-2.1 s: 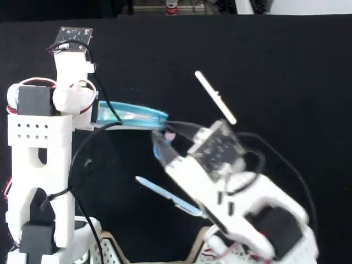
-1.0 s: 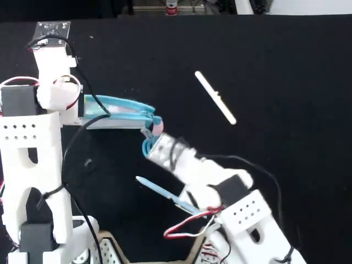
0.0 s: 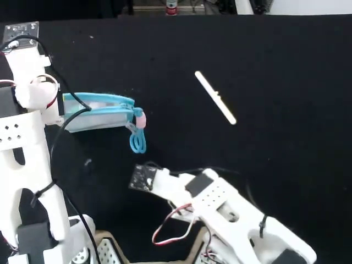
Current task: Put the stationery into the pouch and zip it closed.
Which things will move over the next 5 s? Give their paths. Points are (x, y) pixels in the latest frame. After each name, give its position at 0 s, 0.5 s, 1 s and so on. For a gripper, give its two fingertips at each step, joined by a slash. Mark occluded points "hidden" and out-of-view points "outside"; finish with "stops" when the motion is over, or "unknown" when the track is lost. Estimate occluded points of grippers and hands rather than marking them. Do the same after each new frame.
blue-trimmed mesh zipper pouch: (94, 112) (94, 112) (94, 112) (94, 112) (94, 112) (94, 112) (94, 112) (94, 112) (103, 111) (122, 109) (127, 110)
light blue pen: (171, 197) (200, 155) (230, 144) (236, 142) (235, 141) (232, 138) (220, 146) (211, 153) (216, 147) (210, 130) (175, 121)
left gripper: (55, 113)/(59, 111) (55, 113)/(59, 111) (55, 113)/(59, 111) (55, 113)/(59, 111) (55, 113)/(59, 111) (55, 113)/(59, 111) (55, 113)/(59, 111) (55, 113)/(59, 111) (64, 110)/(68, 108) (82, 106)/(86, 105) (87, 109)/(91, 108)
right gripper: (168, 199)/(174, 193) (202, 161)/(208, 156) (240, 159)/(246, 156) (226, 139)/(239, 133) (220, 131)/(232, 124) (218, 128)/(226, 123) (207, 135)/(215, 130) (199, 140)/(206, 136) (202, 131)/(209, 126) (198, 113)/(206, 107) (169, 109)/(180, 98)

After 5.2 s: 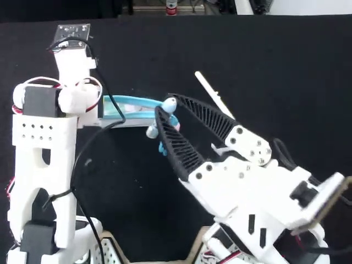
light blue pen: (161, 118) (140, 112) (131, 107) (138, 103) (137, 106) (136, 108) hidden hidden hidden hidden hidden
white pen: (216, 98) (216, 98) (216, 98) (216, 98) (216, 98) (216, 98) (216, 98) (216, 98) (216, 98) (226, 114) (224, 117)
right gripper: (158, 107)/(169, 95) (134, 104)/(144, 93) (125, 98)/(135, 87) (135, 91)/(145, 80) (133, 97)/(143, 87) (149, 98)/(160, 89) (191, 94)/(207, 84) (229, 95)/(247, 92) (211, 97)/(224, 91) (218, 107)/(225, 102) (216, 109)/(223, 104)

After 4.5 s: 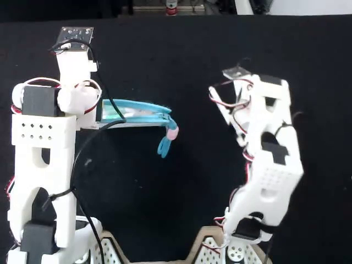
white pen: (226, 114) (224, 117) (222, 119) (219, 122) (212, 113) (205, 104) (183, 96) (145, 90) (135, 95) (136, 110) (130, 113)
right gripper: (218, 107)/(225, 102) (216, 109)/(223, 104) (214, 110)/(221, 106) (211, 111)/(218, 107) (202, 103)/(212, 98) (193, 95)/(206, 89) (172, 84)/(187, 76) (136, 73)/(153, 62) (127, 84)/(139, 75) (143, 105)/(155, 91) (165, 113)/(184, 97)

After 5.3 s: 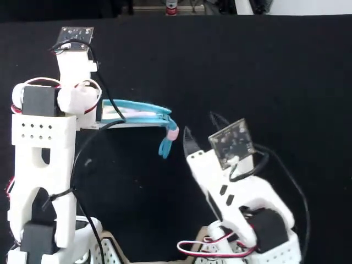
right gripper: (186, 127)/(211, 112) (176, 127)/(198, 112) (168, 127)/(187, 112) (168, 127)/(182, 115) (170, 128)/(184, 116) (173, 129)/(188, 116) (172, 127)/(185, 115) (170, 123)/(179, 114) (169, 120)/(176, 113) (173, 121)/(178, 113) (169, 120)/(173, 113)

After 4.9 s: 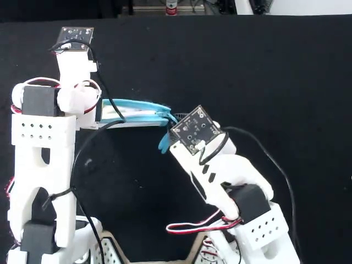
blue-trimmed mesh zipper pouch: (128, 113) (128, 113) (123, 112) (121, 111) (119, 109) (119, 108) (118, 107) (118, 107) (115, 110) (112, 112) (112, 111)
white pen: (130, 112) (130, 112) (127, 112) (126, 112) (125, 111) (124, 110) (124, 110) (123, 109) (121, 110) (118, 111) (117, 110)
left gripper: (90, 113)/(93, 112) (90, 113)/(93, 112) (88, 110)/(93, 108) (87, 109)/(99, 105) (83, 104)/(102, 99) (81, 102)/(102, 97) (80, 102)/(102, 97) (78, 101)/(101, 96) (62, 104)/(86, 103) (63, 118)/(88, 122) (53, 127)/(77, 130)
right gripper: (168, 121)/(173, 114) (170, 115)/(174, 108) (160, 116)/(165, 110) (156, 116)/(161, 110) (154, 115)/(159, 110) (154, 115)/(158, 110) (154, 115)/(158, 110) (154, 115)/(158, 110) (152, 112)/(157, 107) (152, 109)/(157, 104) (155, 107)/(159, 103)

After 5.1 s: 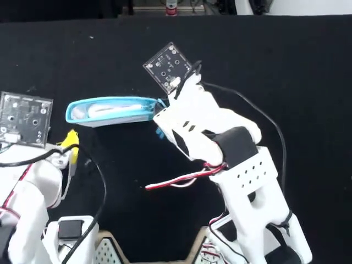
blue-trimmed mesh zipper pouch: (112, 111) (110, 101) (105, 93) (99, 89) (99, 90) (98, 94) (93, 104) (92, 109) (93, 109) (95, 107) (96, 105)
white pen: (117, 110) (117, 108) (112, 101) (108, 93) (109, 94) (108, 99) (105, 107) (104, 113) (105, 112) (108, 110) (111, 108)
left gripper: (49, 128)/(73, 130) (69, 108)/(92, 111) (57, 90)/(82, 88) (56, 86)/(79, 82) (57, 85)/(79, 83) (56, 89)/(80, 93) (63, 110)/(84, 110) (79, 136)/(100, 138) (92, 136)/(113, 141) (104, 130)/(125, 137) (115, 123)/(136, 133)
right gripper: (155, 107)/(159, 102) (155, 105)/(159, 101) (146, 109)/(150, 105) (134, 115)/(139, 111) (132, 115)/(137, 111) (126, 116)/(131, 112) (124, 115)/(129, 110) (123, 114)/(128, 110) (125, 114)/(130, 109) (127, 112)/(132, 108) (129, 111)/(134, 107)

